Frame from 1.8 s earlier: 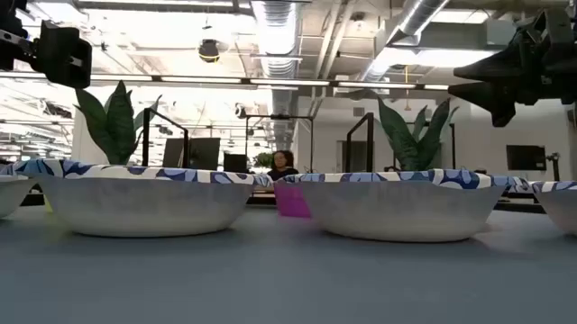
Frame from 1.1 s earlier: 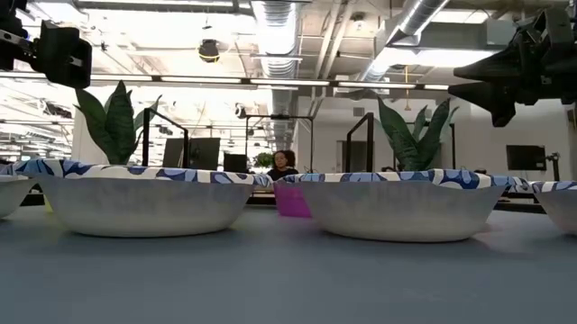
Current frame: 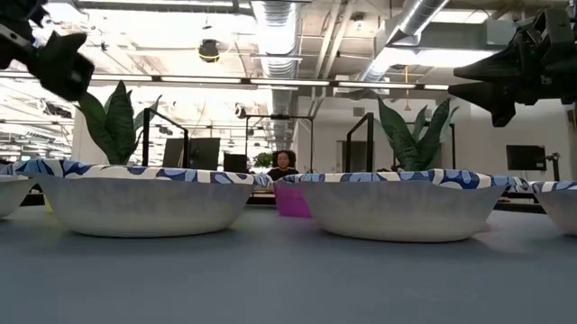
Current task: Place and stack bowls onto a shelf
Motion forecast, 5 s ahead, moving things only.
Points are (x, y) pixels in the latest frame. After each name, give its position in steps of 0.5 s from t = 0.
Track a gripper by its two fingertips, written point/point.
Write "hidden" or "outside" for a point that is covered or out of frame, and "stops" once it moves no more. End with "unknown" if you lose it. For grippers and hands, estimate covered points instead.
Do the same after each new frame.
blue-patterned paper bowl: (13, 193) (13, 193) (13, 193) (13, 193) (13, 193) (13, 193) (13, 193) (13, 193) (12, 191) (12, 185) (14, 166)
robot's left gripper: (78, 38)/outside (102, 51)/(66, 6) (127, 61)/(119, 20) outside outside outside outside outside outside outside outside

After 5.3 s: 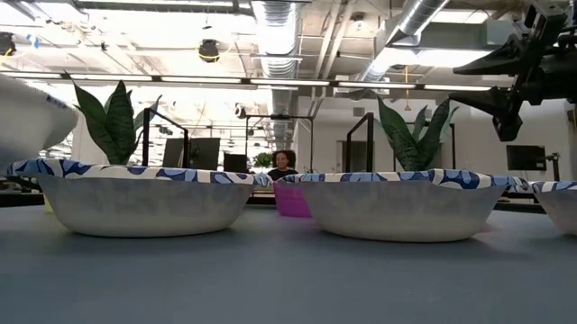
blue-patterned paper bowl: (22, 122) (28, 61) (115, 40) (232, 71) (244, 124) (221, 161) (206, 169) stops
robot's left gripper: outside outside outside (239, 60)/(239, 60) (239, 119)/(239, 119) (206, 164)/(206, 164) (198, 167)/(198, 168) (201, 142)/(197, 147) (205, 37)/(197, 22) outside (104, 90)/(42, 71)

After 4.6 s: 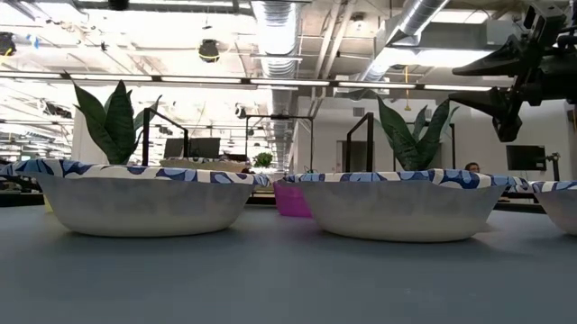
blue-patterned paper bowl: (144, 199) (144, 199) (144, 199) (144, 199) (142, 178) (151, 105) (199, 61) (248, 65) (226, 108) (219, 142) (212, 145)
robot's left gripper: (119, 13)/outside (114, 89)/(54, 70) (84, 124)/(7, 107) (79, 190)/(10, 198) (28, 217)/(20, 219) (34, 50)/(34, 50) (210, 0)/(210, 0) (243, 70)/(243, 70) (228, 114)/(228, 114) (210, 142)/(210, 142) (205, 144)/(205, 144)

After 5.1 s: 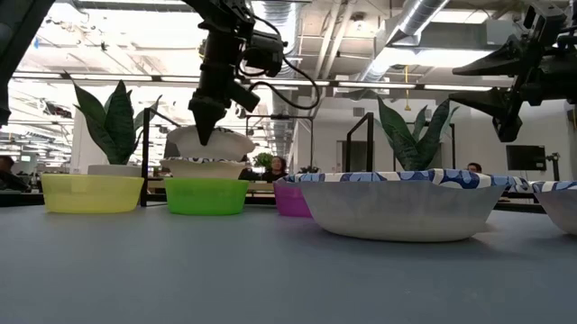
blue-patterned paper bowl: (210, 145) (206, 148) (206, 167) stops
blue-patterned paper bowl: (402, 204) (402, 204) (402, 204) (402, 204) (402, 204) (402, 204) (402, 203) (403, 198) (404, 192) (362, 128) (305, 84)
robot's left gripper: (205, 145)/(205, 145) (202, 143)/(201, 145) (191, 141)/(188, 144) (208, 126)/(207, 119) (275, 82)/(279, 61) (297, 99)/(322, 80) (291, 186)/(322, 182) (299, 196)/(322, 195) (324, 196)/(325, 196) (294, 98)/(294, 98) (277, 68)/(277, 68)

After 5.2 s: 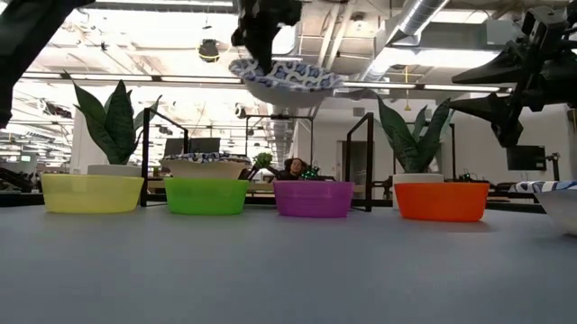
blue-patterned paper bowl: (287, 83) (242, 102) (220, 117) (205, 141) (204, 142) (205, 164) stops
robot's left gripper: (267, 75)/(267, 75) (241, 96)/(241, 96) (225, 112)/(225, 112) (217, 134)/(217, 134) (218, 134)/(217, 134) (225, 135)/(219, 134) (246, 121)/(246, 117) (290, 82)/(293, 65) (313, 65)/(326, 49) (351, 31)/(378, 9) (486, 62)/(527, 25)
robot's right gripper: (454, 84)/(449, 110) (451, 87)/(448, 111) (446, 93)/(449, 115) (446, 93)/(449, 115) (446, 93)/(449, 115) (446, 93)/(449, 115) (446, 93)/(449, 114) (447, 93)/(448, 114) (449, 89)/(448, 112) (450, 88)/(448, 112) (449, 99)/(448, 124)

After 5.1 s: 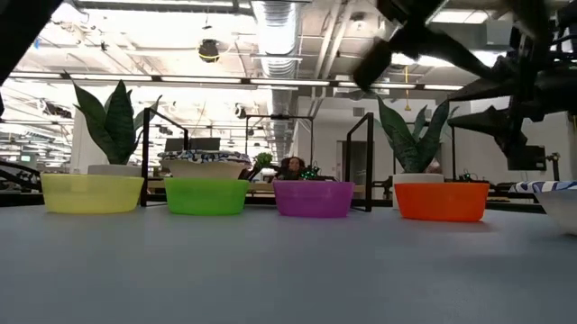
blue-patterned paper bowl: (559, 204) (559, 204) (559, 204) (559, 204) (560, 204) (559, 190) (541, 121) (523, 51) hidden hidden (255, 56)
robot's left gripper: (514, 80)/(560, 41) (534, 131)/(574, 96) (517, 135)/(553, 102) (520, 172)/(559, 141) (530, 198)/(568, 169) (553, 192)/(557, 189) outside (498, 27)/(498, 27) outside outside (248, 18)/(248, 18)
robot's right gripper: (449, 102)/(448, 126) (449, 93)/(446, 118) (449, 81)/(445, 107) (449, 83)/(445, 109) (449, 85)/(445, 110) (450, 88)/(446, 112) (449, 87)/(445, 112) (448, 83)/(444, 108) (448, 89)/(445, 114) (448, 92)/(446, 117) (448, 95)/(446, 120)

